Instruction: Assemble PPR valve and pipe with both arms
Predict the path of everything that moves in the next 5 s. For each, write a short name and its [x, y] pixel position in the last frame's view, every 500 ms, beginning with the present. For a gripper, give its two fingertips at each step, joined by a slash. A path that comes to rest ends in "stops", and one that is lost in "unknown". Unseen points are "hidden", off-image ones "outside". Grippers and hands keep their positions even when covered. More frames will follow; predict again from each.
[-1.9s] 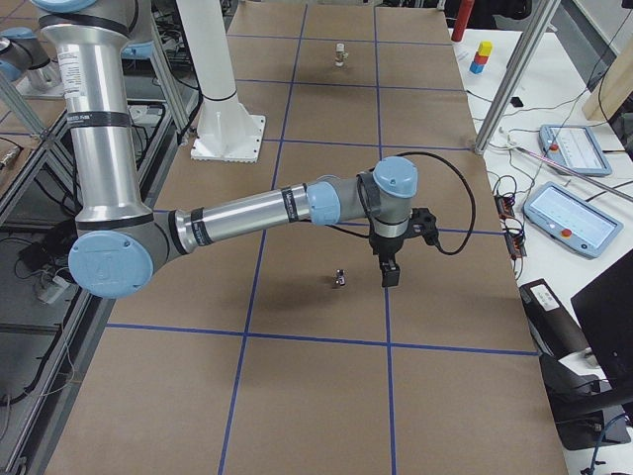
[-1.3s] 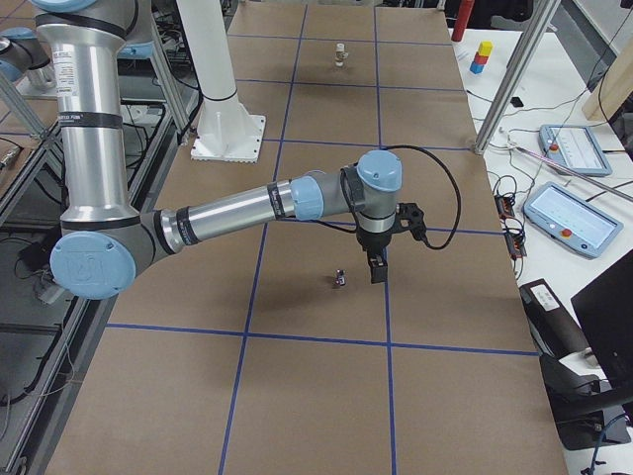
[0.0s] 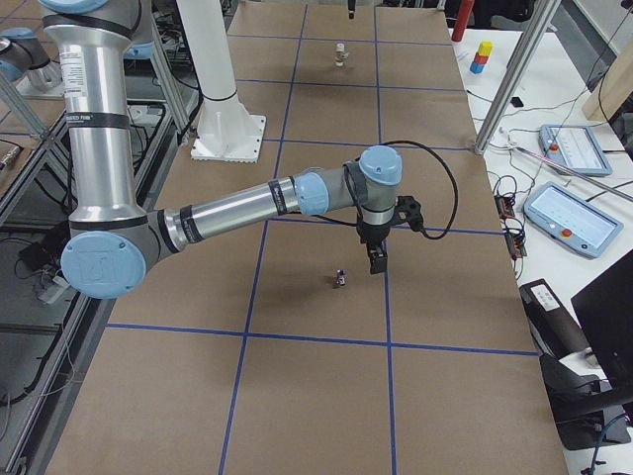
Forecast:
white PPR valve: [340, 54] [340, 54] [340, 54] [340, 54] [340, 54] [343, 59] [349, 70] [355, 80] [358, 106] [357, 127] [356, 131]
robot's left gripper: [351, 12]/[350, 18] [346, 38]/[344, 47] [339, 43]/[337, 52] [338, 44]/[336, 53] [339, 46]/[337, 54] [339, 50]/[338, 54] [344, 50]/[343, 53] [356, 62]/[357, 65] [358, 97]/[359, 102] [355, 122]/[356, 128] [352, 126]/[353, 132]

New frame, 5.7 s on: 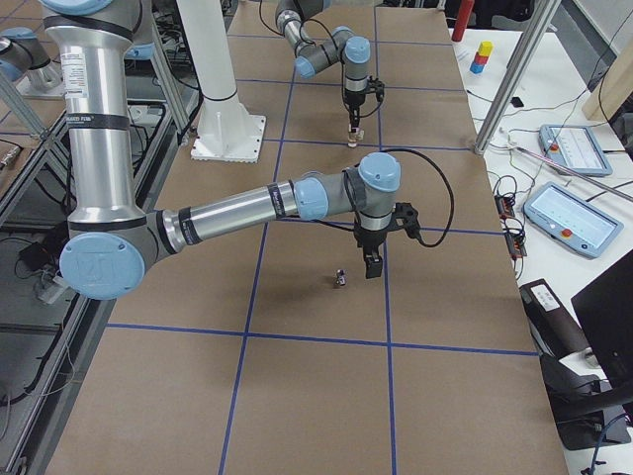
small metal pipe fitting: [340, 278] [340, 278] [340, 278] [340, 278] [340, 278] [340, 278] [340, 278] [340, 278] [341, 275] [347, 258] [353, 242]
robot's left gripper: [352, 127]/[353, 133] [353, 127]/[354, 133] [353, 127]/[354, 133] [354, 126]/[355, 132] [355, 121]/[356, 132] [354, 102]/[356, 111] [350, 91]/[352, 99] [350, 88]/[351, 96] stops
robot's right gripper: [361, 248]/[370, 276] [361, 248]/[370, 276] [361, 248]/[370, 276] [362, 247]/[370, 276] [361, 247]/[369, 275] [356, 248]/[362, 275] [349, 254]/[350, 281] [344, 260]/[344, 284] [342, 263]/[342, 284] [342, 269]/[342, 280] [343, 260]/[344, 268]

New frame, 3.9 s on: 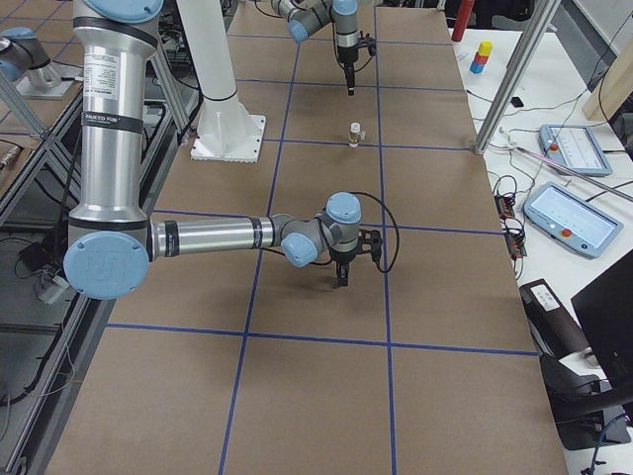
small metal pipe fitting: [340, 278] [346, 261] [352, 245] [358, 225] [370, 163] [363, 135] [358, 117] [355, 119] stops
robot's left gripper: [349, 88]/[351, 96] [349, 88]/[351, 96] [349, 87]/[351, 95] [351, 70]/[351, 77] [353, 50]/[351, 58] [355, 43]/[351, 51] stops
robot's right gripper: [342, 263]/[342, 284] [342, 268]/[342, 281] [343, 265]/[343, 273] [364, 209]/[364, 216] [377, 142]/[376, 148] [367, 111]/[365, 116] [358, 111]/[356, 116] stops

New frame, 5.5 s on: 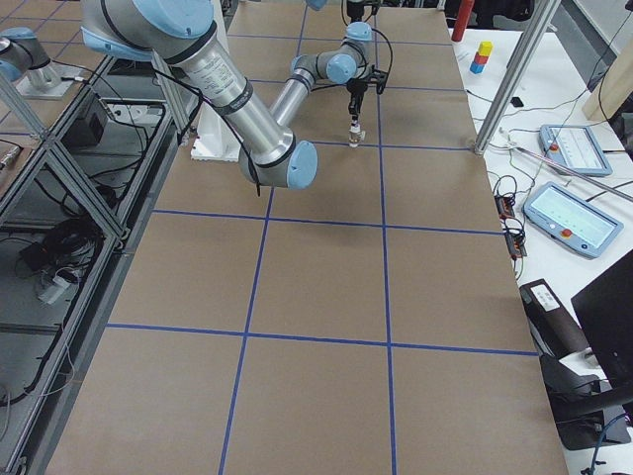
robot's left gripper: [355, 40]/[351, 49] [356, 40]/[352, 49] [356, 40]/[352, 48] [355, 40]/[351, 48] [354, 40]/[351, 47] [355, 39]/[351, 47] [358, 35]/[355, 43] [367, 21]/[362, 30] [373, 5]/[367, 14] outside/[368, 5] outside/[368, 4]
robot's right gripper: [357, 115]/[355, 120] [357, 116]/[355, 120] [357, 116]/[355, 121] [358, 116]/[356, 121] [360, 111]/[355, 123] [361, 109]/[356, 122] [367, 119]/[361, 138] [375, 164]/[374, 184] [378, 217]/[382, 241] [377, 252]/[383, 282] [377, 256]/[383, 287]

